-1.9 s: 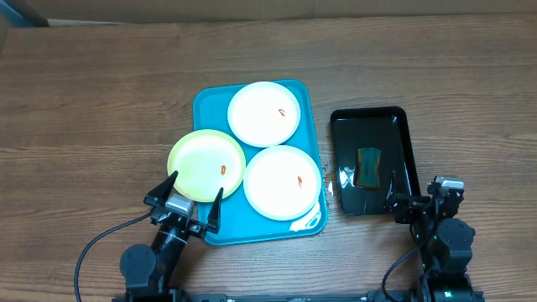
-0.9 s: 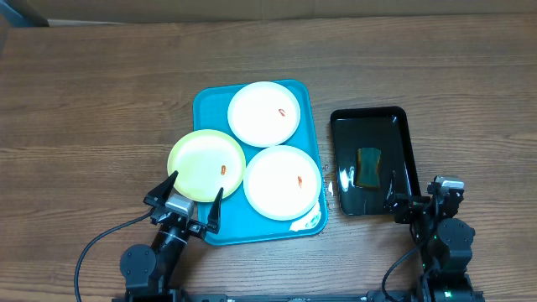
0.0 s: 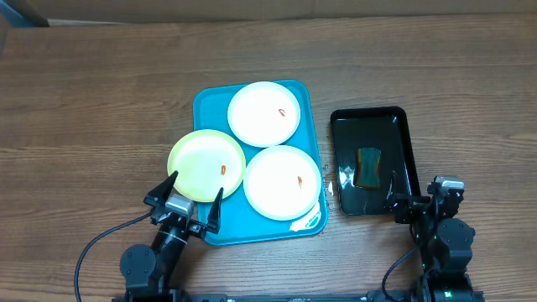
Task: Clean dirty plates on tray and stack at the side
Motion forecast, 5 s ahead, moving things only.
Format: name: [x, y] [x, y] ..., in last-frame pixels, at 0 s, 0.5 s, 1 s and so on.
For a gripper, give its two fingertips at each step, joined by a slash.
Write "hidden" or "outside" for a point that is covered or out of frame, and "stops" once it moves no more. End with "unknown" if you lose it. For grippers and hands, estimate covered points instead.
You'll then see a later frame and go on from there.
robot's left gripper: [177, 173]/[220, 188] [177, 173]/[220, 188] [177, 173]/[220, 188] [177, 173]/[220, 188] [177, 173]/[220, 188] [177, 173]/[220, 188] [202, 175]/[240, 203] [190, 159]/[233, 187] [193, 141]/[231, 149] [191, 155]/[229, 156] [184, 157]/[223, 156]
robot's right gripper: [394, 173]/[434, 178] [394, 173]/[434, 178] [394, 173]/[434, 178] [394, 173]/[434, 178] [394, 173]/[434, 178] [394, 173]/[435, 178] [375, 175]/[407, 175] [383, 170]/[418, 167] [379, 133]/[415, 145] [364, 154]/[389, 163] [364, 156]/[375, 161]

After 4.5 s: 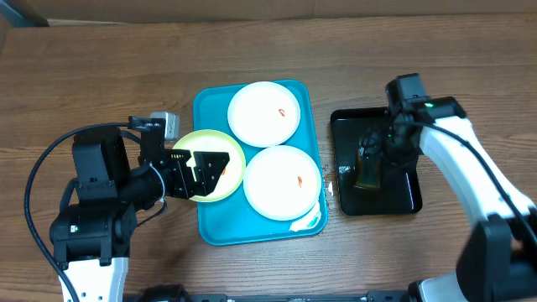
green and yellow sponge: [368, 168] [369, 168] [370, 168] [371, 173] [371, 181] [371, 185] [373, 185] [330, 180] [293, 174] [290, 176] [289, 183]
robot's left gripper: [191, 155]/[229, 156] [184, 157]/[223, 156] [184, 157]/[223, 156] [183, 157]/[223, 156] [185, 167]/[224, 164] [190, 176]/[223, 173] [186, 185]/[213, 180] [210, 195]/[238, 191] [227, 195]/[247, 190] [241, 198]/[253, 195] [246, 195]/[246, 195]
robot's right gripper: [364, 154]/[389, 163] [364, 156]/[375, 161] [369, 157]/[380, 161] [370, 179]/[371, 179] [362, 168]/[384, 177] [369, 179]/[371, 180] [373, 181]/[373, 181] [334, 180]/[335, 180] [294, 170]/[294, 170] [293, 173]/[293, 173] [286, 181]/[286, 181]

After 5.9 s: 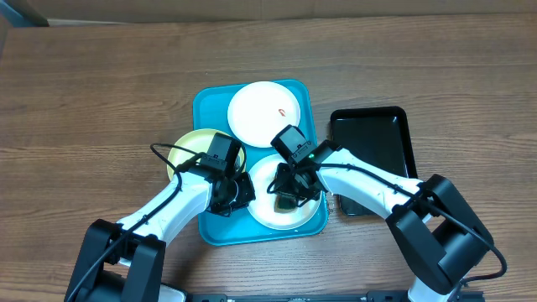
white plate: [284, 192] [283, 191] [282, 189] [283, 190] [285, 190] [294, 175] [341, 134] [367, 136] [371, 115] [371, 107] [365, 107]
green and yellow sponge: [286, 195] [304, 188] [320, 175] [341, 169] [366, 170] [367, 167] [367, 167] [367, 167] [367, 167] hidden hidden
robot's left gripper: [244, 200]/[244, 200] [245, 202]/[245, 202] [243, 202]/[243, 202] [243, 201]/[244, 201] [246, 199]/[247, 199] [254, 183]/[254, 183] [298, 130]/[298, 130] [328, 123]/[328, 123] [340, 104]/[340, 104] [342, 95]/[342, 95] [341, 95]/[341, 95]
robot's right gripper: [289, 192]/[289, 192] [314, 184]/[314, 184] [318, 165]/[318, 165] [361, 150]/[361, 150] [364, 162]/[376, 167] [415, 139]/[437, 154] [440, 146]/[461, 166] stops

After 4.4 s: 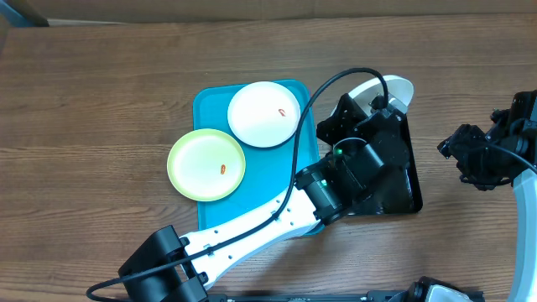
white plate: [373, 107] [366, 107] [349, 120] [267, 123] [173, 135] [120, 153] [118, 164] [119, 170] stops
yellow-green plate: [206, 165] [206, 165] [206, 165] [206, 165] [206, 165] [206, 165] [206, 165] [206, 165] [207, 165] [212, 165] [226, 170]
robot's left gripper: [343, 96]/[343, 96] [341, 95]/[341, 95] [325, 108]/[325, 108] [245, 117]/[245, 117] [133, 154]/[133, 154] [85, 187]/[85, 187] [79, 201]/[96, 177] [148, 164]/[173, 153] [157, 163]/[183, 159] [172, 167]/[173, 167] [190, 176]/[190, 176]
robot's right gripper: [440, 147]/[460, 167] [440, 147]/[461, 167] [440, 147]/[461, 167] [440, 147]/[461, 167] [440, 146]/[461, 166] [439, 147]/[461, 168] [439, 148]/[460, 169] [391, 148]/[418, 159] [390, 151]/[417, 163] stops

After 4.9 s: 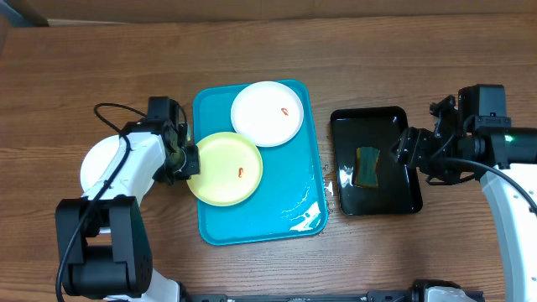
yellow-green plate: [223, 169] [239, 175] [254, 182] [261, 184] [265, 181] [272, 179] stops
green and yellow sponge: [367, 167] [366, 168] [365, 169] [367, 170] [370, 173] [371, 174] [372, 179] [309, 166] [272, 184] [289, 182] [312, 174]
robot's left gripper: [186, 174]/[186, 173] [215, 181]/[215, 181] [215, 183]/[226, 182] [223, 174]/[228, 174] [229, 178]/[229, 178] [235, 182]/[235, 182] [233, 187]/[233, 187] stops
robot's right gripper: [390, 151]/[418, 163] [386, 160]/[407, 170] [361, 169]/[376, 173] [375, 179]/[375, 179] [370, 168]/[379, 171] [368, 172]/[374, 174] [372, 174]/[372, 174] [302, 166]/[302, 166] [271, 188]/[271, 188] [294, 180]/[294, 180] [318, 175]/[318, 175]

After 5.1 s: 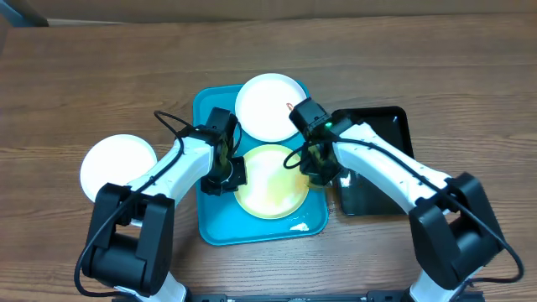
yellow-green plate: [271, 181] [258, 181] [253, 174] [290, 144] [343, 124] [361, 117] [370, 101] [367, 106] [359, 114] [294, 132] [182, 128]
green and yellow sponge: [316, 173] [334, 156] [366, 169] [368, 166] [368, 165] hidden hidden hidden hidden [368, 165] [368, 165]
robot's left gripper: [232, 188]/[232, 188] [219, 188]/[219, 188] [214, 177]/[214, 177] [236, 151]/[236, 151] [302, 113]/[302, 113] [333, 108]/[333, 109] [348, 90]/[349, 90] [351, 88]/[351, 88] [344, 98]/[344, 98] [275, 122]/[275, 122] [132, 139]/[132, 139]
robot's right gripper: [321, 170]/[321, 170] [344, 148]/[344, 148] [370, 157]/[381, 162] [426, 137]/[443, 152] [448, 146]/[464, 162] stops

